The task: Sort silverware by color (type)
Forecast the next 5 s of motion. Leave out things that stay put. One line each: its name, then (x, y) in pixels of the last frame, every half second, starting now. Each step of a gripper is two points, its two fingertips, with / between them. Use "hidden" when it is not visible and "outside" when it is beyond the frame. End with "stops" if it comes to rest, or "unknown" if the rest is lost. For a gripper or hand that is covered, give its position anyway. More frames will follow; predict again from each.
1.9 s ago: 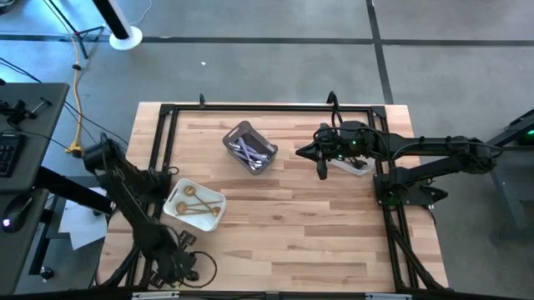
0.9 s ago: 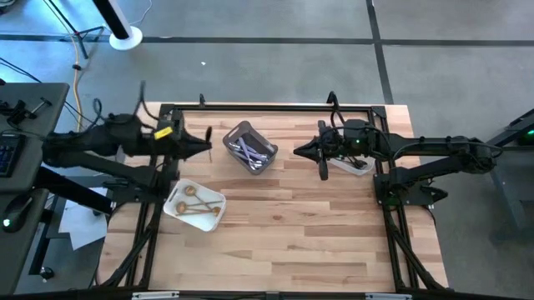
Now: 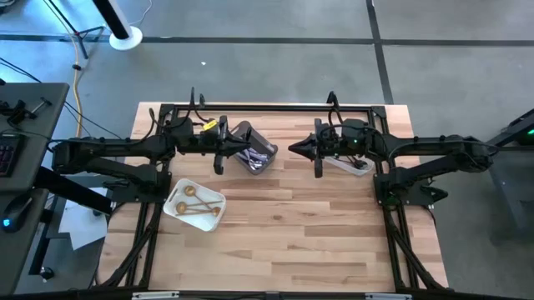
black spoon: (248, 143) (254, 139) (264, 127) (267, 123) (268, 123) (268, 123) (277, 124) (298, 131) (310, 138) stops
robot's left gripper: (251, 145)/(251, 145) (256, 142)/(256, 142) (267, 129)/(267, 129) (270, 124)/(270, 124) (270, 125)/(270, 125) (270, 125)/(270, 126) (265, 130)/(267, 134) (237, 137)/(238, 140) (234, 141)/(234, 145) stops
robot's right gripper: (289, 148)/(289, 148) (277, 146)/(277, 146) (267, 143)/(271, 135) (265, 137)/(271, 128) (266, 132)/(270, 128) (266, 132)/(266, 132) (269, 134)/(269, 134) (302, 141)/(302, 141) (301, 151)/(301, 151) stops

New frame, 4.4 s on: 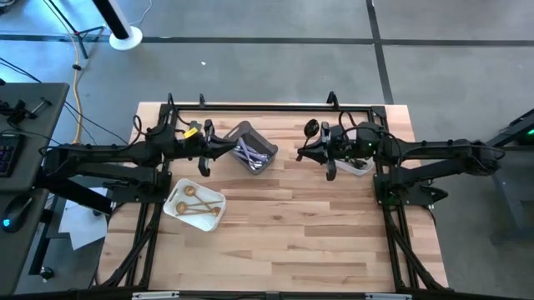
black spoon: (307, 137) (307, 137) (321, 133) (336, 141) (343, 147) stops
robot's right gripper: (298, 150)/(298, 150) (298, 150)/(298, 150) (322, 146)/(322, 146) (354, 154)/(354, 154) (357, 155)/(357, 155) (356, 156)/(356, 156) (353, 157)/(353, 157) (352, 157)/(354, 155) (352, 159)/(356, 153) (350, 150)/(355, 146) (334, 134)/(339, 129)

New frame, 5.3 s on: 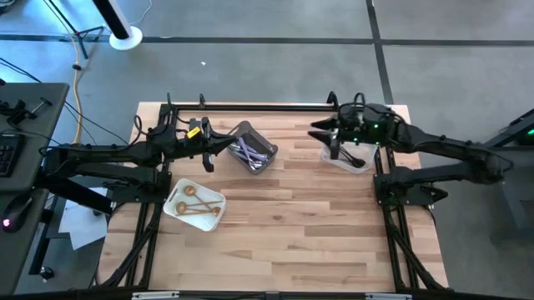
robot's left gripper: (236, 138)/(236, 138) (236, 143)/(236, 143) (237, 143)/(237, 143) (237, 143)/(237, 143) (237, 141)/(237, 141) (233, 146)/(233, 146) (211, 150)/(211, 150) (201, 152)/(201, 152) (203, 158)/(203, 158) (210, 162)/(210, 162) (214, 167)/(214, 167)
robot's right gripper: (311, 132)/(313, 125) (291, 145)/(291, 140) (290, 143)/(290, 143) (290, 145)/(290, 145) (290, 146)/(290, 146) (291, 147)/(291, 147) (291, 150)/(291, 150) (291, 151)/(291, 151) (291, 148)/(291, 148) (296, 148)/(296, 148) (319, 164)/(319, 164)

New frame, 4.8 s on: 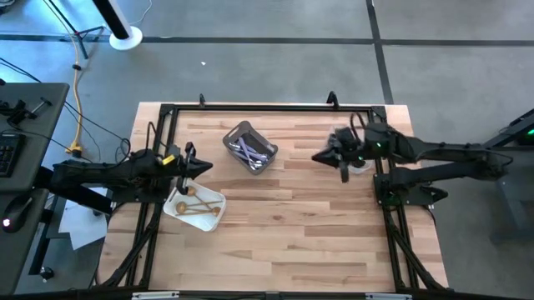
robot's right gripper: (310, 156)/(310, 156) (326, 164)/(326, 164) (332, 171)/(332, 171) (330, 176)/(330, 176) stops

